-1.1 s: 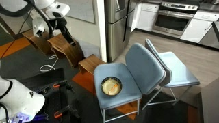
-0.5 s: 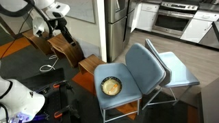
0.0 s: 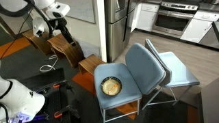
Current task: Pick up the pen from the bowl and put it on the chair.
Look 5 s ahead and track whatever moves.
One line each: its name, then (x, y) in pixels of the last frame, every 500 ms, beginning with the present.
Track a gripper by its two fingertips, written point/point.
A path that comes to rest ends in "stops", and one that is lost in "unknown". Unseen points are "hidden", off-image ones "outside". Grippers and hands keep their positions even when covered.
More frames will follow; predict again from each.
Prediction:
orange pen: (113, 89) (113, 89) (113, 89) (113, 89) (113, 89) (113, 89) (113, 89) (113, 89) (113, 89) (113, 89) (111, 81)
gripper: (75, 45)/(71, 38) (84, 51)/(79, 44) (102, 63)/(95, 57) (114, 70)/(106, 66) (115, 71)/(107, 66) (115, 81)/(107, 76) (118, 88)/(111, 82) (117, 90)/(111, 85) (118, 88)/(115, 86) (118, 87)/(116, 86) (115, 80)/(114, 79)

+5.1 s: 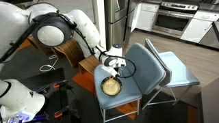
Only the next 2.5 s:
orange pen: (110, 80) (109, 73) (111, 69) (113, 70) stops
gripper: (115, 79)/(113, 78) (111, 69)/(109, 68) (115, 68)/(114, 67) (117, 68)/(115, 67) (122, 69)/(117, 65) (122, 69)/(115, 65)

